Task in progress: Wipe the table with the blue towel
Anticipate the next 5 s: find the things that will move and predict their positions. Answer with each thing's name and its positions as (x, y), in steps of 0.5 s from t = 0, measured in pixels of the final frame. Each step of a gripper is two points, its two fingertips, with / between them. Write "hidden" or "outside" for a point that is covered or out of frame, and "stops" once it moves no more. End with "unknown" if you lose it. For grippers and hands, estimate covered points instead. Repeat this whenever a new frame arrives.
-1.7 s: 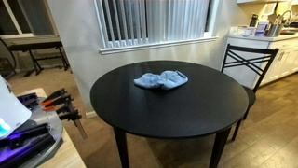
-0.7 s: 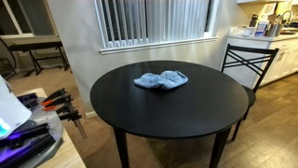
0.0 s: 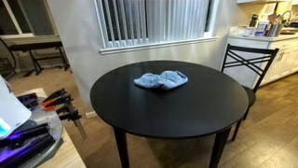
gripper: outside (116, 10)/(108, 12) (137, 34)/(129, 34) (151, 46)/(145, 45) (153, 48)/(146, 47) (157, 56)/(152, 55) (160, 73)/(158, 70) (162, 77)/(161, 74) (162, 81)/(162, 79) (162, 80)/(162, 79) (163, 78)/(163, 78)

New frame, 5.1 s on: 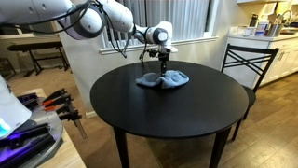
blue towel: (163, 79) (163, 79) (156, 77) (144, 75) (133, 73) (134, 74) (153, 80) (172, 89) (174, 93) (169, 97) (151, 98)
gripper: (163, 78)/(163, 77) (163, 78)/(163, 77) (158, 79)/(158, 79) (142, 75)/(142, 75) (131, 74)/(131, 73) (136, 75)/(135, 75) (154, 80)/(153, 80) (173, 90)/(172, 90) (176, 96)/(175, 96) (169, 98)/(169, 98) (147, 98)/(147, 99)

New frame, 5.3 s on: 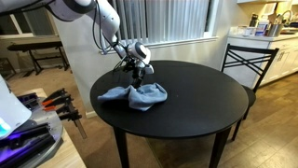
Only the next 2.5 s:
blue towel: (136, 96) (123, 88) (127, 83) (138, 78) (146, 76) (147, 76)
gripper: (133, 95)/(132, 96) (119, 88)/(118, 88) (122, 83)/(121, 83) (138, 78)/(137, 78) (148, 75)/(145, 75) (154, 71)/(148, 70)

